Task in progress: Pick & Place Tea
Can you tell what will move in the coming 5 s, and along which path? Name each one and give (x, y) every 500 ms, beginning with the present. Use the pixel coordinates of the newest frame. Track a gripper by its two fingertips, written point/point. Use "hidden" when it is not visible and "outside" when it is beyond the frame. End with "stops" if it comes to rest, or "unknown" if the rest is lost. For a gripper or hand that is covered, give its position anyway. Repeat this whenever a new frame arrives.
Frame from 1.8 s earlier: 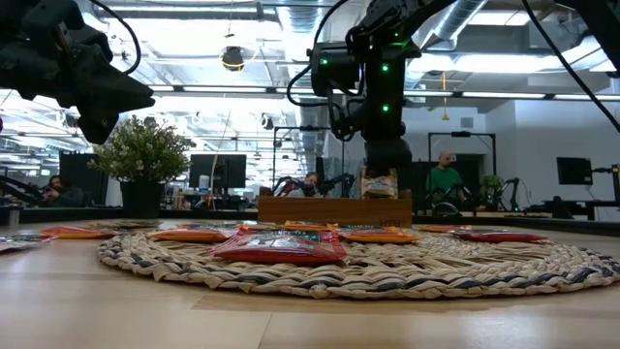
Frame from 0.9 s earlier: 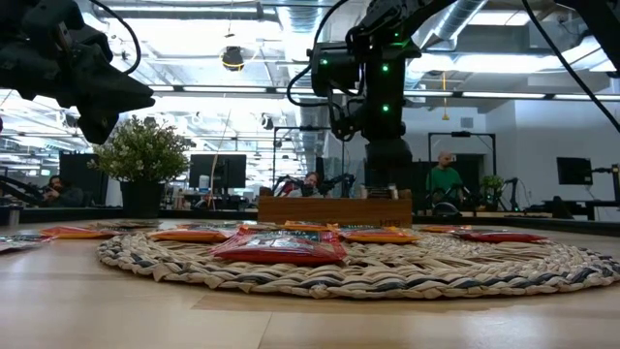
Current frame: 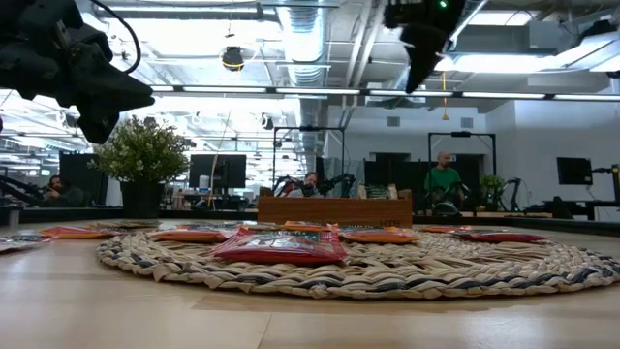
beige tea packet: (127, 224) (127, 224) (127, 224) (127, 224) (127, 224) (127, 224) (127, 224) (127, 224) (125, 223) (144, 195) (178, 149)
robot's left gripper: (154, 100)/(152, 93) (159, 98)/(157, 93) (179, 98)/(179, 95) (162, 156)/(161, 158) (162, 161)/(163, 167) (160, 166)/(159, 173) (155, 188)/(146, 190) (142, 214)/(130, 217) (151, 219)/(138, 222) (147, 232)/(140, 234) (139, 213)/(139, 213)
robot's right gripper: (410, 94)/(411, 93) (430, 131)/(433, 132) (417, 89)/(420, 96) (420, 72)/(421, 82) (420, 68)/(420, 78) stops

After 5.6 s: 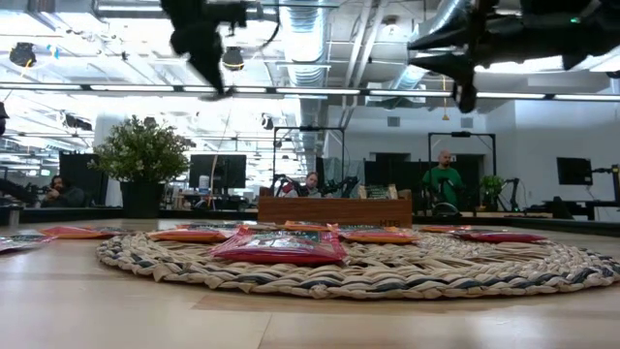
beige tea packet: (218, 94) (268, 78) (293, 69) (295, 67) (295, 68) (291, 69) (291, 68) (294, 64) (297, 60) (308, 51) (308, 56)
robot's left gripper: (232, 93)/(232, 93) (291, 66)/(291, 66) (300, 65)/(300, 65) (301, 64)/(301, 64) (301, 64)/(301, 64) (298, 62)/(298, 62) (298, 61)/(298, 61) (297, 60)/(297, 60) (306, 51)/(306, 51) (310, 47)/(310, 47) (309, 47)/(309, 47)
robot's right gripper: (405, 49)/(405, 61) (343, 30)/(344, 49) (311, 41)/(314, 63) (303, 47)/(306, 62) (307, 60)/(307, 61) (312, 72)/(312, 72) (314, 75)/(314, 75) (324, 68)/(325, 76) (317, 51)/(319, 72) (315, 50)/(316, 61) (314, 55)/(314, 55)

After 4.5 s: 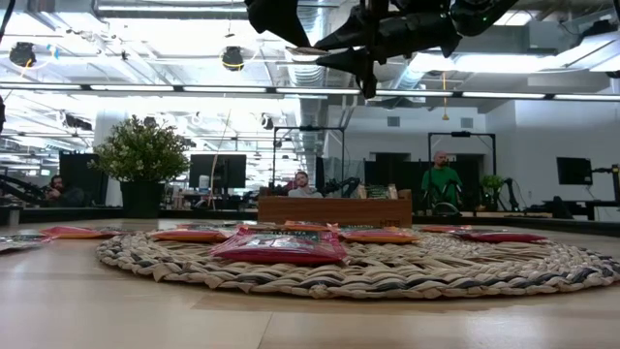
beige tea packet: (308, 51) (308, 56) (323, 84) (366, 105) (380, 131) (378, 150) (376, 170) (375, 187) (378, 194) (380, 201) (380, 201)
robot's left gripper: (310, 47)/(310, 47) (309, 47)/(309, 47) (285, 48)/(286, 49) (237, 79)/(238, 79) (208, 101)/(209, 101) (186, 107)/(187, 106) (184, 107)/(185, 107) (185, 108)/(186, 107) (186, 108)/(186, 108) (191, 103)/(192, 103) (192, 105)/(192, 104)
robot's right gripper: (315, 50)/(316, 61) (314, 55)/(314, 55) (325, 78)/(325, 78) (370, 85)/(370, 85) (382, 118)/(382, 118) (374, 149)/(374, 149) (373, 167)/(373, 167) (376, 168)/(376, 168) (379, 173)/(379, 173) (376, 173)/(383, 176) (376, 106)/(382, 114)

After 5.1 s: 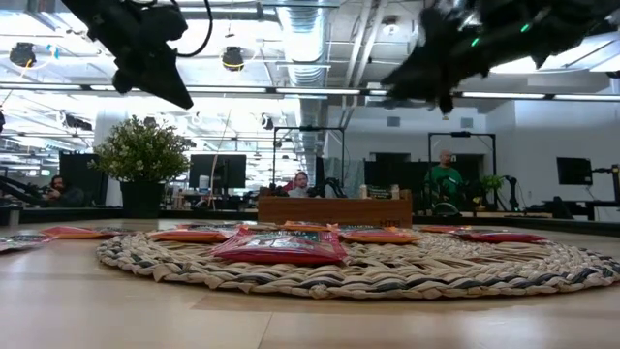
beige tea packet: (258, 227) (258, 227) (258, 227) (258, 227) (258, 227) (258, 227) (258, 227) (260, 225) (263, 213) (273, 187) (311, 111)
orange tea packet: (309, 227) (309, 227) (309, 227) (309, 227) (309, 227) (309, 227) (309, 227) (313, 225) (318, 221) (322, 220) (319, 229)
robot's left gripper: (192, 107)/(193, 107) (237, 124)/(237, 124) (261, 161)/(261, 160) (267, 192)/(267, 191) (254, 195)/(255, 195) (254, 195)/(259, 195) (251, 218)/(254, 221) (248, 232)/(251, 234) (250, 227)/(250, 227) (270, 179)/(270, 179) (322, 89)/(322, 89)
robot's right gripper: (381, 83)/(385, 92) (399, 28)/(398, 42) (430, 29)/(428, 43) (441, 34)/(437, 47) (445, 38)/(441, 50) (445, 38)/(441, 50) (445, 37)/(441, 49) (445, 37)/(441, 49) (445, 38)/(441, 50) (445, 38)/(441, 50) (429, 38)/(427, 50)

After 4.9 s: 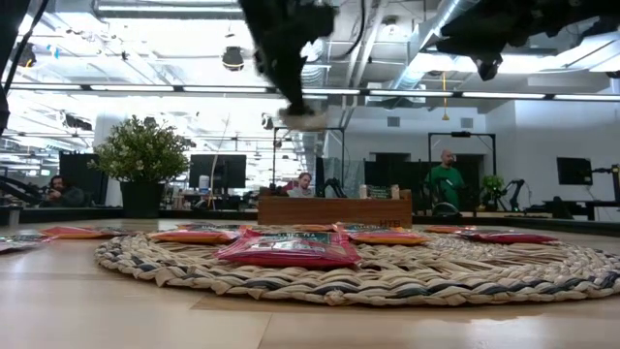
beige tea packet: (303, 119) (341, 77) (342, 76) (342, 76) (343, 77) (343, 79) (354, 106) (366, 134) (375, 156) (384, 166) (384, 171)
robot's left gripper: (306, 108)/(306, 108) (338, 69)/(338, 69) (341, 65)/(341, 65) (340, 66)/(340, 66) (340, 66)/(340, 66) (340, 67)/(340, 67) (336, 64)/(339, 68) (275, 99)/(279, 105) (253, 112)/(260, 117) (226, 89)/(236, 86) (220, 81)/(230, 77)
robot's right gripper: (439, 35)/(435, 48) (394, 43)/(392, 61) (360, 44)/(361, 66) (348, 51)/(349, 67) (349, 58)/(350, 65) (350, 63)/(350, 63) (352, 73)/(352, 73) (371, 117)/(371, 117) (387, 144)/(387, 144) (394, 150)/(394, 150) (390, 143)/(390, 143)

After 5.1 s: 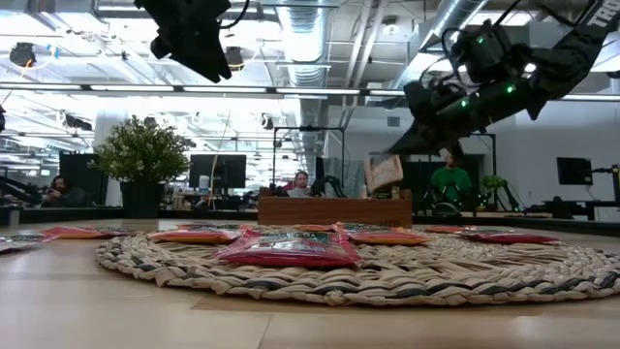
beige tea packet: (384, 172) (376, 188) (379, 188) (377, 191) (376, 194) (376, 195) stops
robot's left gripper: (220, 81)/(230, 78) (220, 81)/(230, 78) (221, 81)/(230, 78) (221, 81)/(230, 78) (221, 81)/(230, 78) (221, 81)/(230, 78) (222, 80)/(231, 77) (230, 74)/(239, 70) stops
robot's right gripper: (390, 152)/(390, 152) (383, 170)/(383, 170) (386, 170)/(386, 170) (386, 170)/(386, 170) (385, 172)/(392, 176) (373, 164)/(380, 167) (378, 172)/(385, 173) (382, 179)/(389, 180) (368, 162)/(375, 164) (364, 182)/(370, 184) (365, 180)/(370, 181)

